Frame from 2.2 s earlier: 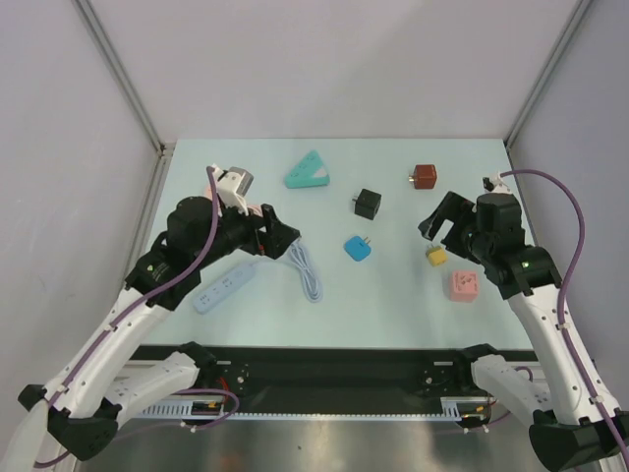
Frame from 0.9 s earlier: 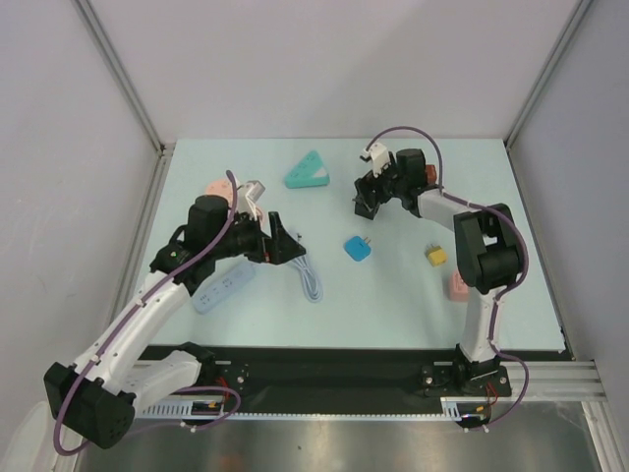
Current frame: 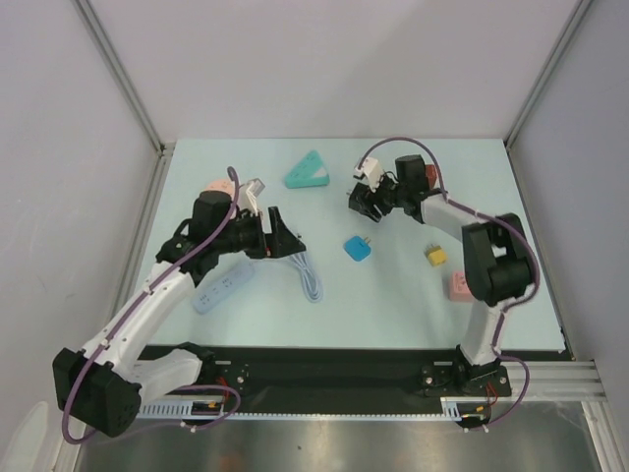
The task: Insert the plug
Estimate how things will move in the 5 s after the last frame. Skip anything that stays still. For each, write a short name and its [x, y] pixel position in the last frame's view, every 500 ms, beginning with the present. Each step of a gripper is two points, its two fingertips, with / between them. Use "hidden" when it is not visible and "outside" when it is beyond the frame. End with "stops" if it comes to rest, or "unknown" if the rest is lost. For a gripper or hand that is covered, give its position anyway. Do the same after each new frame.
black cube plug adapter: [363, 200] [342, 211] [333, 226] [331, 236] [330, 246] [328, 249] [329, 248] [330, 243] [330, 232] stops
robot's left gripper: [282, 247]/[304, 246] [275, 229]/[291, 231] [281, 228]/[290, 240] [302, 212]/[307, 236] [322, 229]/[321, 254] [330, 239]/[330, 252] [333, 238]/[334, 244] [332, 237]/[335, 235] [334, 227]/[336, 214] [336, 226]/[336, 208] [337, 236]/[338, 219]
robot's right gripper: [360, 210]/[370, 193] [339, 229]/[342, 202] [336, 242]/[339, 215] [330, 255]/[330, 242] [332, 260]/[330, 249] [328, 264]/[326, 253] [329, 256]/[335, 237] [347, 242]/[366, 212] [336, 260]/[353, 218] [325, 255]/[333, 228] [321, 246]/[324, 231]

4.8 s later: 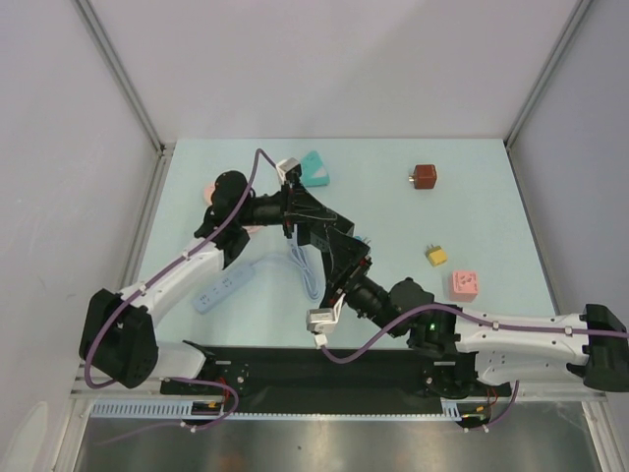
black cube plug adapter: [332, 230] [331, 229] [330, 229] [338, 246] [329, 265] [307, 287] [300, 279] [299, 261] [293, 275] [278, 277] [285, 289]
light blue power strip: [224, 287] [224, 287] [224, 287] [224, 287] [230, 294] [237, 301] [253, 304] [271, 305] [278, 306] stops
robot's left gripper: [337, 234]/[337, 217] [337, 237]/[337, 213] [257, 163]/[272, 148] [186, 247]/[186, 247] [211, 280]/[211, 280] [229, 262]/[229, 262] [227, 282]/[228, 282] [267, 292]/[267, 292] [238, 270]/[250, 258] [247, 276]/[261, 253] [224, 271]/[235, 244]
robot's right gripper: [322, 247]/[326, 229] [320, 243]/[323, 226] [320, 241]/[336, 217] [331, 251]/[349, 234] [324, 263]/[340, 247] [296, 295]/[311, 284] [311, 255]/[329, 247] [304, 241]/[320, 228] [288, 284]/[292, 262] [269, 288]/[270, 266] [279, 301]/[280, 279]

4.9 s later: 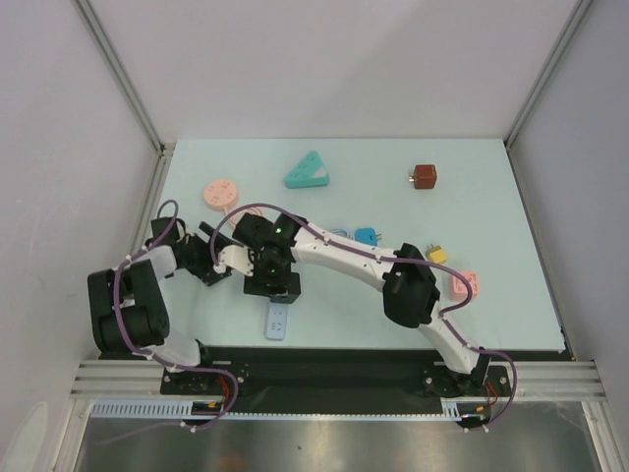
robot's left gripper: [230, 272]/[241, 246] [216, 271]/[225, 244] [213, 271]/[222, 243] [208, 271]/[217, 243] [203, 272]/[212, 244] [201, 272]/[209, 244] [199, 274]/[207, 245] [197, 274]/[206, 246] [196, 271]/[206, 243] [198, 269]/[209, 242] [204, 268]/[217, 241]
robot's right gripper: [278, 298]/[278, 277] [278, 302]/[279, 281] [276, 303]/[278, 281] [273, 303]/[276, 282] [265, 306]/[266, 285] [267, 304]/[269, 283] [264, 304]/[267, 284] [265, 301]/[269, 281] [269, 297]/[277, 267] [270, 283]/[279, 252] [273, 270]/[274, 266]

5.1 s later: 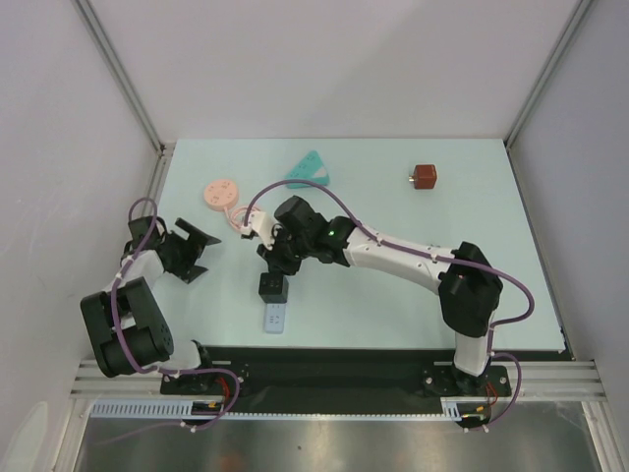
pink cube plug adapter: hidden [463, 286] [463, 286] [463, 286] [463, 286] [463, 286] [461, 286] [440, 281] [393, 274] stops
robot's left gripper: [206, 268]/[218, 241] [205, 264]/[218, 239] [198, 257]/[214, 232] [215, 215]/[237, 199] [266, 220]/[293, 218] [269, 219]/[297, 221] [268, 220]/[296, 223] [267, 219]/[295, 222] [277, 218]/[301, 225] [360, 226]/[374, 249] [387, 262]/[394, 288]
robot's right gripper: [271, 271]/[272, 268] [276, 284]/[276, 284] [275, 285]/[275, 285] [283, 261]/[297, 241] [388, 236]/[419, 239] [455, 258]/[486, 274] [447, 267]/[479, 280] [433, 267]/[450, 273] [379, 253]/[400, 257] [444, 204]/[469, 220] [457, 195]/[479, 210]

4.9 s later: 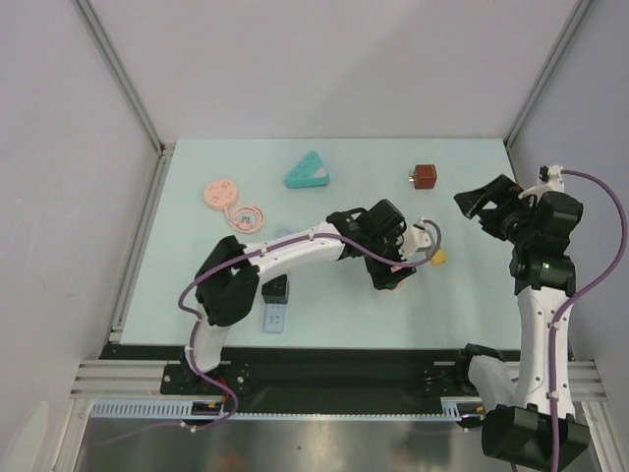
pink cube plug adapter: [393, 273] [393, 273] [393, 273] [393, 273] [392, 274] [386, 265] [369, 210] [366, 205] [365, 203] [365, 203] [400, 196]
robot's left gripper: [386, 261]/[394, 286] [391, 262]/[397, 283] [392, 258]/[399, 283] [391, 254]/[398, 280] [391, 263]/[395, 283] [379, 254]/[388, 269] [362, 203]/[366, 212] [360, 200]/[358, 206] [364, 200]/[359, 207] [364, 198]/[360, 207] [347, 187]/[356, 193]
robot's right gripper: [457, 195]/[480, 210] [455, 196]/[476, 209] [455, 197]/[476, 210] [455, 197]/[476, 210] [455, 197]/[477, 210] [445, 195]/[465, 204] [377, 225]/[391, 215] [367, 220]/[376, 209] [361, 212]/[367, 201] [361, 210]/[365, 201] [397, 200]/[407, 196]

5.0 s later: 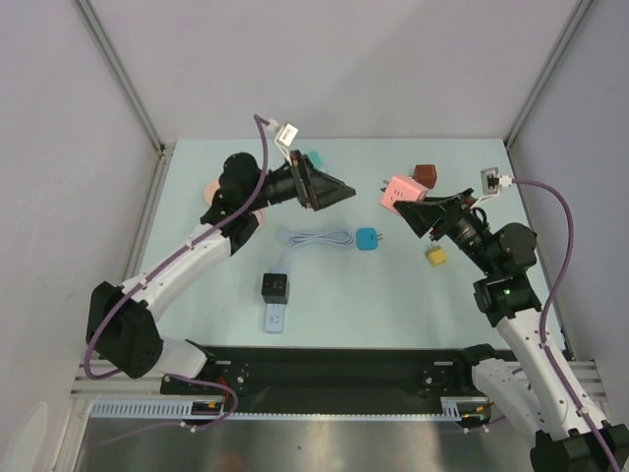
pink cube plug adapter: [403, 196] [404, 208] [406, 210] [408, 211] [412, 213] [410, 216] [409, 216] [409, 216] [391, 194] [344, 201] [337, 207]
teal triangular power strip: [309, 172] [309, 172] [309, 172] [310, 172] [320, 184] [320, 189] [322, 192] [323, 195] [338, 204] stops
robot's left gripper: [344, 182]/[354, 188] [296, 149]/[300, 148] [280, 155]/[280, 155] [290, 172]/[290, 172] [308, 194]/[308, 194] [315, 193]/[322, 191] [296, 155]/[301, 154] [302, 181]/[306, 180] [313, 216]/[317, 214] [266, 196]/[287, 190] [260, 227]/[286, 223]
robot's right gripper: [397, 201]/[407, 197] [397, 212]/[410, 209] [397, 214]/[413, 210] [399, 215]/[414, 211] [403, 217]/[419, 214] [402, 220]/[418, 218] [400, 220]/[416, 218] [401, 220]/[417, 218] [386, 194]/[407, 194] [338, 207]/[355, 199] [331, 213]/[345, 204]

